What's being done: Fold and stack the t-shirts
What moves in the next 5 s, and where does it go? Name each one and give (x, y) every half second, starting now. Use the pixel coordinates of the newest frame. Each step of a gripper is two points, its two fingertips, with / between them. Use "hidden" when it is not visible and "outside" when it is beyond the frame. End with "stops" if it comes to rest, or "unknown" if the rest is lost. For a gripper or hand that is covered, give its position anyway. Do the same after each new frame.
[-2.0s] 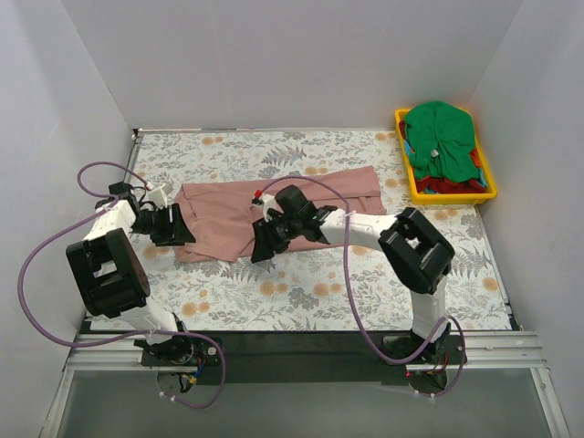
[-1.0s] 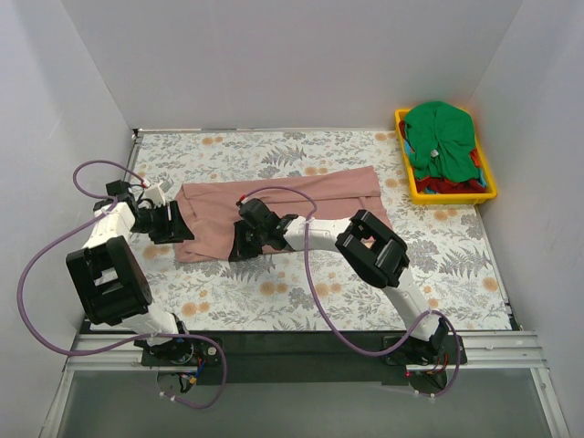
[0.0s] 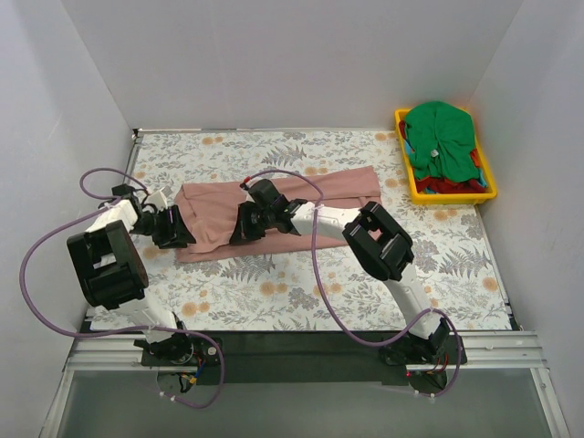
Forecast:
pink t-shirt with pixel-art print: (277, 215) (277, 215) (277, 215) (277, 215) (277, 215) (277, 215) (277, 215) (277, 215) (279, 246) (281, 237) (272, 228)
robot's left gripper: (187, 245)/(196, 241) (186, 248)/(193, 245) (191, 248)/(193, 247) (191, 209)/(192, 208) (199, 194)/(201, 194) (197, 193)/(202, 189) (229, 210)/(231, 209) (229, 186)/(235, 184) (213, 208)/(217, 207) (215, 231)/(217, 230) (230, 167)/(237, 167)
robot's right gripper: (231, 241)/(231, 241) (230, 241)/(230, 241) (231, 241)/(231, 241) (242, 219)/(242, 219) (244, 204)/(244, 204) (264, 189)/(273, 189) (325, 195)/(325, 195) (349, 231)/(349, 231) (327, 282)/(327, 282) (338, 229)/(338, 229) (312, 273)/(312, 272)

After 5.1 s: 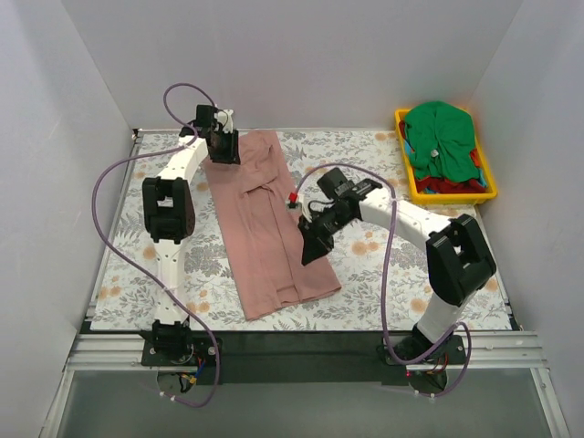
pink t-shirt with pixel-art print: (269, 226) (269, 226) (269, 226) (275, 223) (293, 214) stops
robot's left gripper: (231, 163)/(239, 163) (226, 175)/(235, 174) (219, 178)/(228, 177) (222, 184)/(230, 183) (225, 181)/(238, 178) (205, 148)/(229, 160) (244, 261)/(248, 285) (262, 281)/(262, 300) (262, 285)/(262, 302) (262, 287)/(262, 289) (262, 285)/(262, 287)
robot's right gripper: (302, 263)/(302, 262) (286, 183)/(286, 183) (274, 168)/(274, 168) (295, 176)/(295, 176) (315, 170)/(318, 171) (332, 138)/(354, 116) (338, 277)/(336, 256) (333, 290)/(329, 273) (333, 300)/(328, 284) (329, 287)/(329, 287) (328, 282)/(328, 282)

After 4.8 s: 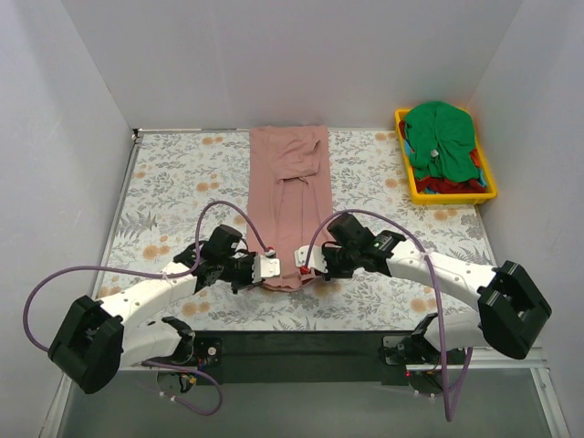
pink t-shirt with pixel-art print: (291, 208) (292, 216) (292, 198) (291, 192) (291, 189) (291, 189) (291, 189) (289, 179) (298, 236) (299, 243) (299, 234)
robot's left gripper: (263, 282)/(263, 285) (264, 287)/(264, 290) (260, 221)/(261, 223) (261, 188)/(262, 191) (244, 181)/(253, 196) (257, 229)/(262, 245) (259, 238)/(261, 244) (257, 220)/(258, 222) (250, 276)/(250, 278) (258, 241)/(258, 243) (262, 214)/(262, 215)
robot's right gripper: (325, 272)/(325, 272) (333, 289)/(333, 289) (325, 222)/(325, 222) (319, 191)/(319, 191) (328, 195)/(329, 176) (328, 244)/(327, 231) (326, 240)/(325, 234) (326, 214)/(326, 214) (336, 283)/(336, 283) (340, 244)/(340, 244) (330, 214)/(330, 214)

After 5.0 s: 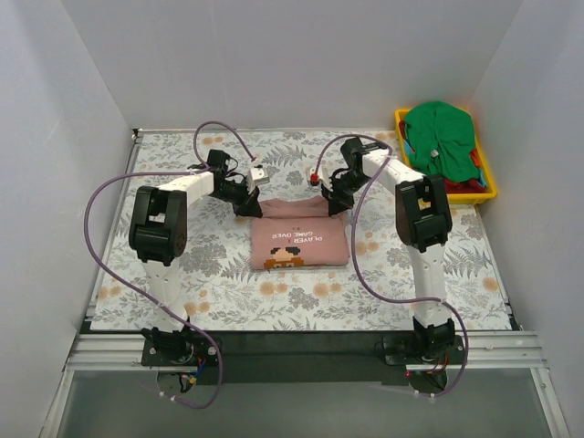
pink t-shirt with pixel-art print: (299, 234) (297, 290) (297, 290) (297, 290) (297, 290) (297, 290) (297, 290) (297, 287) (297, 278) stops
robot's left gripper: (262, 214)/(263, 216) (259, 263)/(259, 267) (285, 246)/(285, 259) (300, 262)/(300, 269) (301, 262)/(301, 274) (303, 259)/(302, 270) (303, 263)/(302, 265) (305, 253)/(304, 255) (307, 239)/(307, 241) (310, 230)/(310, 232) (303, 236)/(303, 238)
robot's right gripper: (329, 215)/(329, 215) (338, 272)/(337, 266) (321, 237)/(322, 236) (300, 245)/(300, 245) (298, 256)/(298, 256) (298, 257)/(298, 257) (298, 259)/(298, 259) (298, 259)/(298, 259) (298, 259)/(298, 259) (298, 259)/(298, 259) (301, 251)/(303, 250)

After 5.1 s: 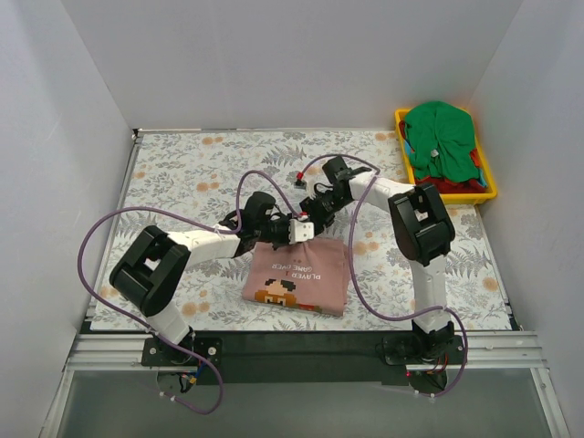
pink t-shirt with pixel-art print: (297, 274) (297, 274) (297, 274) (298, 274) (303, 269) (309, 263) (311, 252) (310, 248) (311, 247) (312, 237) (312, 237)
robot's left gripper: (303, 234)/(304, 239) (279, 205)/(284, 217) (260, 227)/(268, 234) (263, 232)/(266, 234) (267, 224)/(268, 225) (274, 217)/(275, 218) (266, 218)/(267, 219) (258, 193)/(268, 195) (285, 220)/(292, 217) (274, 200)/(283, 197) (296, 270)/(305, 264)
robot's right gripper: (303, 240)/(307, 235) (332, 229)/(338, 222) (332, 245)/(338, 239) (335, 246)/(336, 245) (348, 238)/(348, 238) (364, 247)/(364, 247) (348, 225)/(348, 225) (346, 198)/(357, 188) (324, 230)/(331, 230) (326, 198)/(335, 197) (320, 260)/(327, 266)

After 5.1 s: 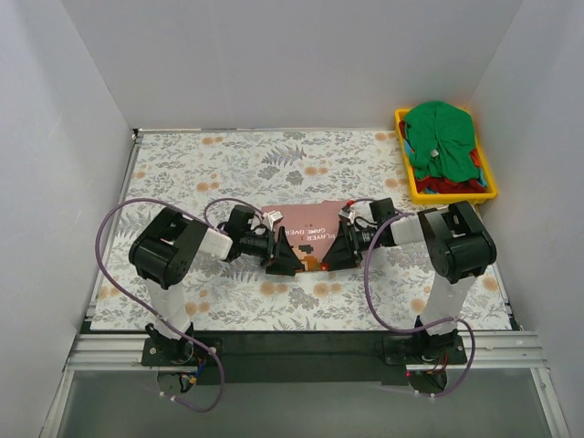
pink t-shirt with pixel-art print: (312, 237) (312, 237) (312, 237) (306, 228) (298, 219) (281, 210) (195, 194) (171, 187) stops
robot's left gripper: (294, 273)/(302, 266) (283, 253)/(287, 252) (283, 213)/(289, 207) (261, 175)/(272, 171) (309, 220)/(334, 226) (261, 215)/(286, 217) (175, 201)/(199, 204) (148, 190)/(171, 196) (130, 202)/(158, 205) (153, 234)/(179, 232) (146, 207)/(172, 204)
robot's right gripper: (322, 261)/(328, 267) (330, 239)/(334, 239) (328, 212)/(334, 213) (346, 183)/(355, 184) (380, 178)/(397, 178) (383, 198)/(401, 197) (383, 199)/(400, 198) (384, 195)/(401, 193) (384, 193)/(401, 190) (384, 192)/(401, 190) (383, 197)/(399, 196)

